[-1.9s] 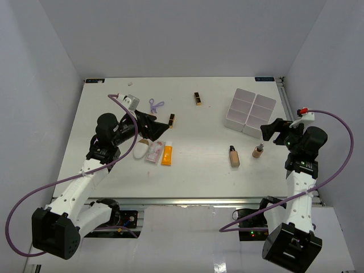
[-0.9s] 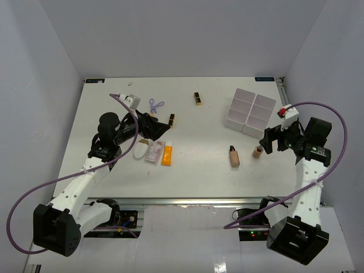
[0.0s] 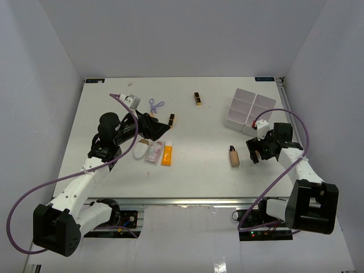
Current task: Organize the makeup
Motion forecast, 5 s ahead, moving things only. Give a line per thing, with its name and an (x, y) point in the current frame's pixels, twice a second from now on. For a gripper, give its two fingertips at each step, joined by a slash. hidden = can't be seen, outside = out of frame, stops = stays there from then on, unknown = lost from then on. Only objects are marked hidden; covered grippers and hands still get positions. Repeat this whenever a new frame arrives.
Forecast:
robot's right gripper: (251, 157)/(266, 150) (253, 154)/(264, 149) (253, 153)/(260, 150) (258, 114)/(266, 112) (261, 104)/(268, 104) (263, 99)/(271, 99) (260, 99)/(267, 100) (257, 100)/(266, 101) (255, 98)/(265, 99) (229, 128)/(239, 121) (223, 155)/(237, 150)

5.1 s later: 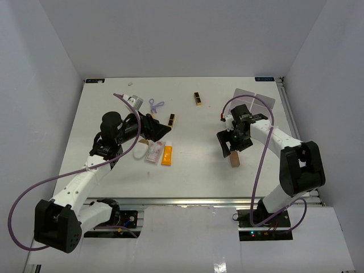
rectangular foundation bottle with black cap: (234, 156) (234, 156) (234, 156) (234, 156) (234, 157) (239, 146) (249, 121) hidden hidden hidden hidden
robot's right gripper: (224, 156)/(239, 151) (228, 157)/(240, 152) (229, 155)/(238, 152) (228, 156)/(236, 153) (230, 156)/(236, 154) (230, 144)/(235, 141) (246, 118)/(253, 115) (263, 103)/(271, 103) (267, 101)/(274, 103) (269, 96)/(276, 97) (268, 94)/(275, 96)

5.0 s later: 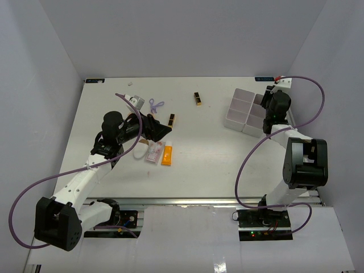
rectangular foundation bottle with black cap: hidden hidden hidden hidden hidden (270, 101) (270, 101) (269, 101) (260, 100) stops
robot's right gripper: (268, 94)/(275, 95) (268, 97)/(274, 98) (267, 99)/(274, 100) (266, 97)/(279, 99) (260, 101)/(275, 101) (272, 90)/(274, 90) (282, 98)/(282, 98) (275, 102)/(275, 102) (268, 97)/(268, 97) (248, 97)/(251, 96) (230, 135)/(233, 130)

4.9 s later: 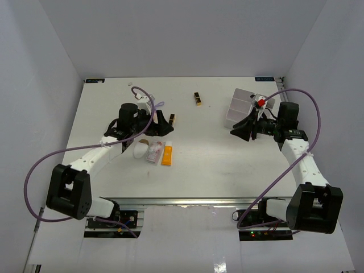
black and gold lipstick: (172, 121) (172, 121) (172, 121) (171, 121) (171, 121) (179, 121) (198, 116) (201, 121) (206, 117) (209, 116) (210, 116)
robot's left gripper: (161, 127)/(173, 128) (164, 114)/(175, 115) (165, 112)/(175, 114) (169, 116)/(176, 118) (170, 118)/(175, 119) (181, 117)/(185, 118) (200, 111)/(204, 112) (202, 115)/(205, 115) (205, 111)/(208, 110) (208, 111)/(212, 110) (210, 112)/(213, 111)
robot's right gripper: (230, 131)/(233, 126) (233, 136)/(236, 130) (234, 136)/(238, 130) (234, 136)/(238, 130) (235, 136)/(238, 130) (237, 135)/(240, 130) (237, 136)/(242, 129) (214, 125)/(224, 120) (205, 123)/(217, 120) (205, 122)/(214, 121) (206, 121)/(211, 120)

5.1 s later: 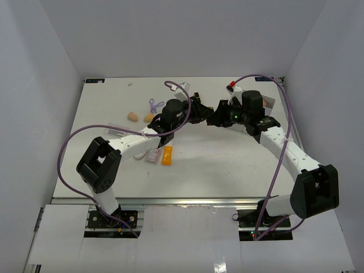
black and gold lipstick: (210, 116) (215, 115) (221, 113) hidden hidden hidden hidden hidden hidden hidden hidden
robot's left gripper: (210, 111)/(213, 111) (204, 112)/(217, 110) (177, 102)/(191, 103) (161, 123)/(176, 127) (161, 121)/(176, 126) (162, 122)/(176, 127) (162, 122)/(176, 127) (164, 123)/(178, 128) (182, 114)/(192, 113) (163, 123)/(178, 124) (140, 126)/(158, 130)
robot's right gripper: (207, 120)/(210, 120) (209, 121)/(213, 120) (224, 113)/(228, 111) (237, 96)/(240, 93) (242, 91)/(245, 87) (243, 92)/(246, 89) (243, 96)/(249, 89) (237, 97)/(244, 89) (219, 139)/(227, 127) (205, 110)/(216, 105) (195, 100)/(208, 97)

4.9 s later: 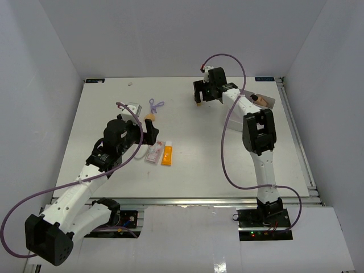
black and gold lipstick: (197, 98) (197, 98) (198, 99) (202, 102) (232, 99) (237, 97) hidden hidden hidden hidden hidden
robot's left gripper: (140, 126)/(158, 130) (140, 126)/(157, 130) (140, 126)/(157, 130) (139, 125)/(157, 129) (141, 125)/(158, 130) (141, 125)/(158, 130) (141, 125)/(158, 130) (141, 125)/(158, 130) (141, 125)/(158, 130) (141, 125)/(159, 130) (147, 130)/(163, 134)
robot's right gripper: (195, 100)/(208, 97) (193, 101)/(204, 99) (197, 101)/(200, 100) (203, 103)/(206, 101) (234, 102)/(237, 98) (238, 99)/(241, 96) (241, 97)/(244, 94) (244, 95)/(246, 92) (244, 96)/(248, 90) (238, 96)/(244, 89) (221, 131)/(224, 121)

